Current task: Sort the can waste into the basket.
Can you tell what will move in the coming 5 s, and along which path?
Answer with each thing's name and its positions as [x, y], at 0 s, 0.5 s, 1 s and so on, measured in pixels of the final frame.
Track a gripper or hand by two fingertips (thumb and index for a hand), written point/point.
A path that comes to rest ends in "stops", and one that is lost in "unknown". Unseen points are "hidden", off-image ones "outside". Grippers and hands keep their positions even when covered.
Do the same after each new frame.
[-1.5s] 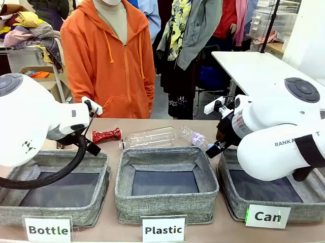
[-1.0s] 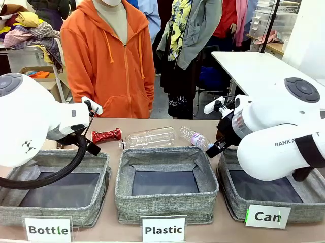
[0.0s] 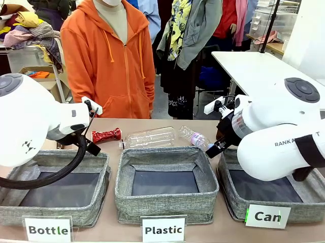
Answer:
brown glass bottle: [225, 121] [225, 121] [225, 121] [225, 121] [225, 121] [225, 121] [225, 121] [223, 120] [221, 119] [183, 112] [144, 105]
hand on the right: [150, 114]/[150, 118] [150, 114]/[150, 118] [150, 114]/[149, 118] [150, 114]/[149, 118] [151, 114]/[150, 118] [159, 117]/[162, 119] [177, 115]/[182, 118] [201, 109]/[206, 114] [224, 103]/[229, 111] [190, 100]/[193, 108] [156, 96]/[157, 106]
robot's left gripper: [97, 154]/[79, 143] [120, 141]/[104, 129] [62, 120]/[60, 116] outside outside outside outside [66, 114]/[56, 105] [69, 114]/[57, 102] [74, 123]/[72, 109] [83, 128]/[92, 117]
robot's right gripper: [224, 142]/[207, 154] [210, 126]/[195, 135] [260, 115]/[252, 105] outside outside outside stops

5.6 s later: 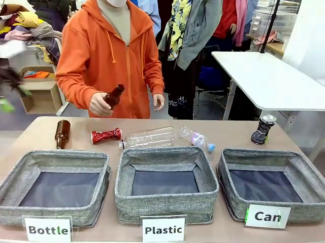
brown glass bottle: [112, 99] [73, 158] [69, 185] stops
hand on the left: [109, 95]/[111, 108] [79, 151]/[60, 168] [71, 173]/[57, 190] [125, 94]/[129, 102] outside outside outside outside outside outside outside
hand on the right: [155, 105]/[155, 110] [149, 109]/[149, 112] [148, 109]/[148, 113] [147, 113]/[147, 117] [142, 111]/[142, 115] [144, 110]/[144, 114] [145, 112]/[145, 116] [161, 110]/[162, 114] [181, 108]/[183, 111] [184, 117]/[191, 123] [182, 130]/[192, 131]
robot's left gripper: [13, 111]/[29, 98] outside outside outside outside/[9, 101] [51, 113]/[68, 104] [86, 121]/[93, 112] [100, 134]/[101, 123] [106, 142]/[104, 130] [106, 140]/[105, 136] [105, 138]/[105, 138]

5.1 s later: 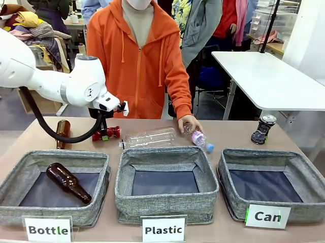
crushed red can: [106, 134] [97, 125] [69, 120] [48, 133] [66, 145] [150, 148] [234, 152] [281, 158] [280, 179] [276, 191] [276, 191]
small plastic bottle with blue cap: [198, 138] [191, 132] [180, 149] [174, 173] [181, 180] stops
hand on the right: [182, 133]/[192, 132] [188, 119]/[198, 125] [180, 129]/[192, 139] [182, 126]/[191, 136] [195, 94]/[198, 98] outside outside outside outside outside outside
robot's left gripper: [105, 138]/[105, 137] [102, 132]/[102, 128] [57, 120]/[60, 115] [49, 153]/[55, 148] [49, 152]/[55, 147] [147, 135]/[150, 128] [245, 148]/[247, 141] [281, 167]/[283, 162] [281, 172]/[290, 157] [277, 171]/[288, 153] [269, 171]/[278, 154]

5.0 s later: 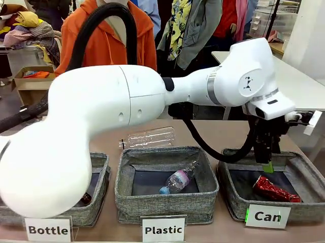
hand on the left: outside outside outside [49, 174]/[32, 186] outside [133, 91]/[136, 96] [130, 91]/[133, 95] [132, 99]/[137, 103] [138, 116]/[146, 120] [144, 134]/[154, 137] [147, 129]/[159, 134]
robot's left gripper: [269, 171]/[278, 154] [244, 152]/[251, 135] [194, 159]/[199, 135] [182, 164]/[188, 138] [144, 131]/[148, 110] [76, 123]/[83, 103] [3, 126]/[25, 124] outside/[23, 133] stops
robot's right gripper: outside outside [311, 148]/[307, 127] [304, 149]/[298, 129] [293, 143]/[288, 121] [244, 137]/[244, 111] [239, 136]/[240, 108] [252, 133]/[253, 107] [248, 134]/[251, 107] [250, 134]/[251, 108] [293, 116]/[282, 106]

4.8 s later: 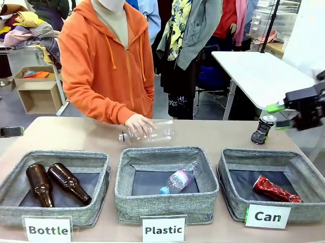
large clear plastic bottle: [147, 133] [150, 150] [154, 163] [159, 175] [160, 180] stops
small plastic bottle with blue cap: [180, 179] [180, 179] [182, 182] [185, 187] stops
hand on the left: [145, 124]/[156, 128] [150, 137]/[162, 142] [149, 129]/[160, 134] [143, 105]/[150, 109] [132, 91]/[136, 97] [131, 91]/[134, 96] [132, 93]/[135, 97] [134, 91]/[137, 96] [135, 90]/[138, 96] [133, 92]/[135, 98] [128, 96]/[129, 101]
hand on the right: outside outside outside outside outside outside outside outside [151, 116]/[151, 120] [148, 117]/[148, 121] [143, 117]/[142, 121]
robot's right gripper: [273, 128]/[266, 110] [320, 101]/[303, 104] [321, 98]/[303, 104] [319, 105]/[304, 112] outside/[321, 119] [313, 116]/[308, 129] [295, 119]/[290, 130] [284, 119]/[279, 128] [277, 119]/[271, 129] [276, 118]/[269, 127] [275, 120]/[268, 129]

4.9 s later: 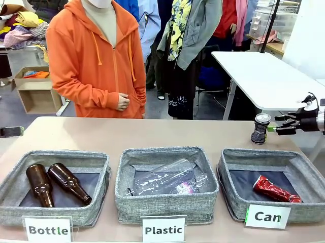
crushed black can: [261, 129] [263, 129] [264, 129] [264, 129] [264, 129] [264, 128] [271, 122] [282, 107] [288, 120] [293, 140] [292, 157]
robot's right gripper: [275, 120]/[267, 129] [277, 122]/[270, 131] [274, 127]/[270, 136] [268, 124]/[264, 132] [260, 122]/[258, 127] [257, 124]/[257, 126] [258, 120]/[257, 121] [266, 104]/[266, 104] [272, 124]/[272, 125] [275, 154]/[275, 155] [279, 156]/[287, 169]

